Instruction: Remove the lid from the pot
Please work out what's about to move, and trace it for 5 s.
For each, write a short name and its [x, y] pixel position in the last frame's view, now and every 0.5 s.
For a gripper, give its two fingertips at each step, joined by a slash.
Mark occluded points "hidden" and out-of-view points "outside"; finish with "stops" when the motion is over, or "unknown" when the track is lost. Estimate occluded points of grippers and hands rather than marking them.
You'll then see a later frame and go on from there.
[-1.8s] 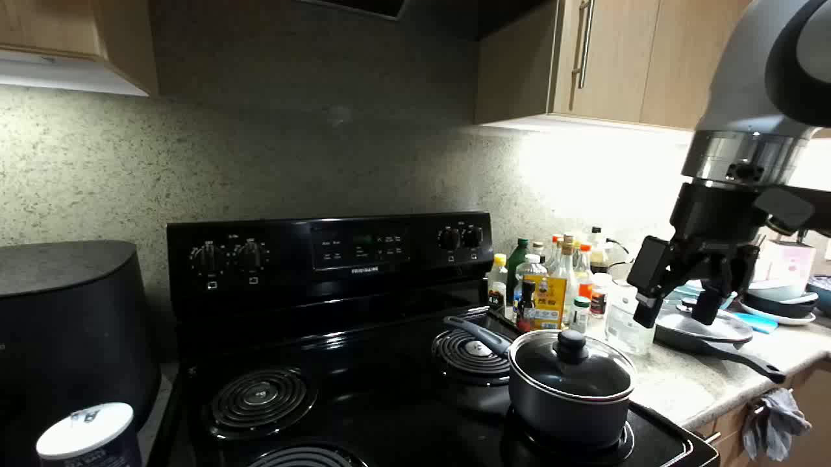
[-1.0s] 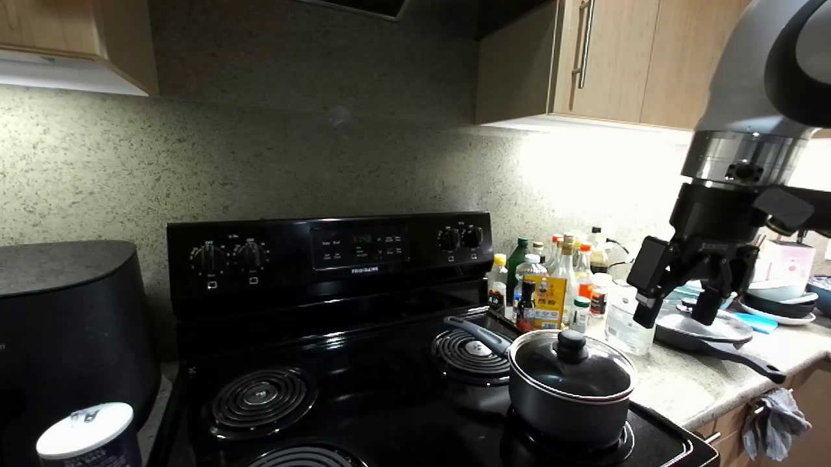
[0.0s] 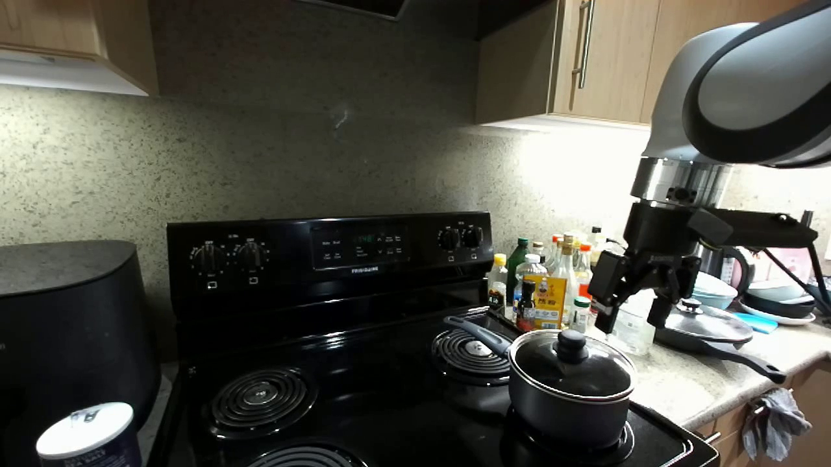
gripper: [654, 327]/[605, 331] [638, 324]/[590, 328] [612, 329]/[566, 331] [606, 330]/[560, 332] [595, 329]/[549, 329] [590, 331]/[545, 330] [596, 336]/[550, 338] [598, 337]/[551, 340] [603, 345]/[555, 350] [603, 345]/[555, 350] [591, 349]/[562, 353]

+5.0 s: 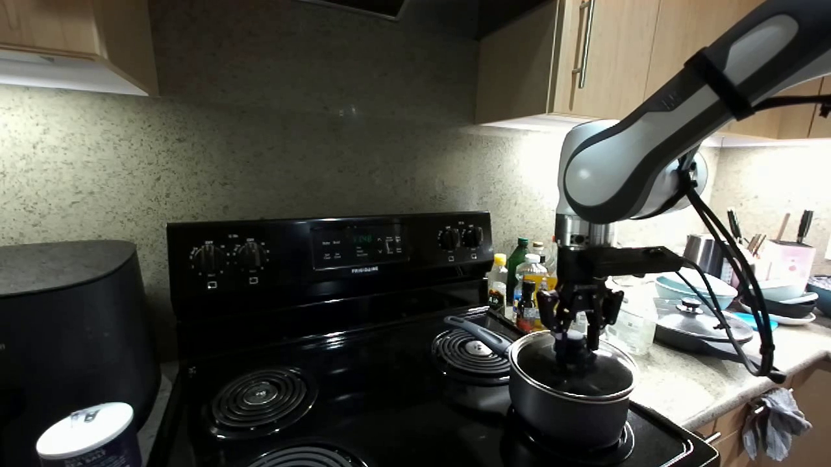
glass pot lid with black knob: [573, 365] [573, 364] [565, 357] [567, 352] [580, 339] [593, 334] [595, 328] [600, 321] [606, 322] [616, 330] [623, 330]
gripper: [591, 349]/[562, 353] [585, 348]/[561, 351] [578, 343]/[555, 345] [578, 338]/[554, 338] [592, 325]/[568, 328] [606, 320]/[582, 321] [606, 323]/[581, 321] [615, 308]/[589, 302] [617, 312]/[592, 305] [631, 323]/[605, 316] [637, 322]/[612, 314]

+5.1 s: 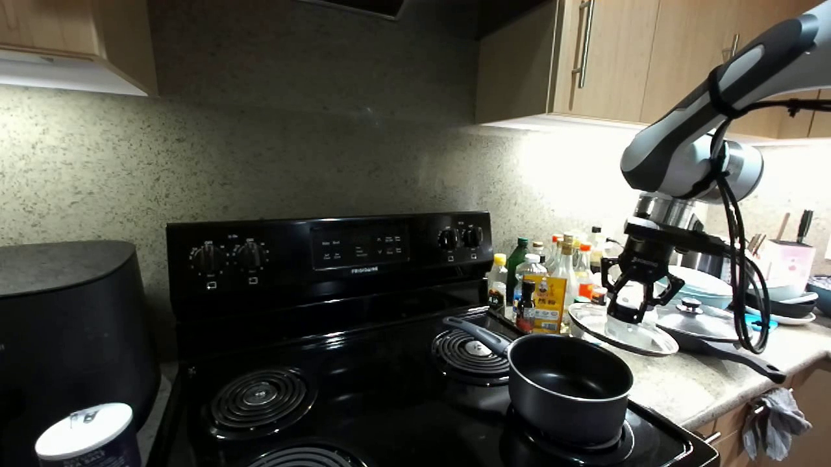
glass pot lid with black knob: [623, 330] [626, 336] [639, 344] [645, 347] [645, 358] [645, 361] [643, 365] [638, 365] [633, 363] [632, 366] [629, 372]
gripper: [636, 322]/[611, 313] [637, 328]/[612, 320] [651, 339]/[625, 331] [657, 339]/[632, 331] [659, 351]/[633, 344] [658, 353]/[633, 345] [659, 362]/[634, 354] [654, 360]/[631, 352] [647, 356]/[624, 348] [647, 363]/[625, 354] [641, 367]/[619, 359]

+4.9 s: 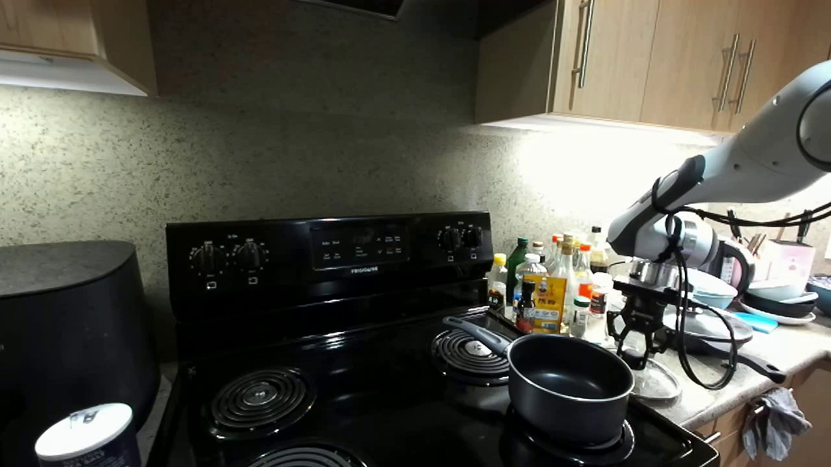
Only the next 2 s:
gripper: [642, 368]/[620, 360] [638, 365]/[616, 357] [647, 365]/[609, 351] [654, 354]/[610, 339] [653, 358]/[610, 342]

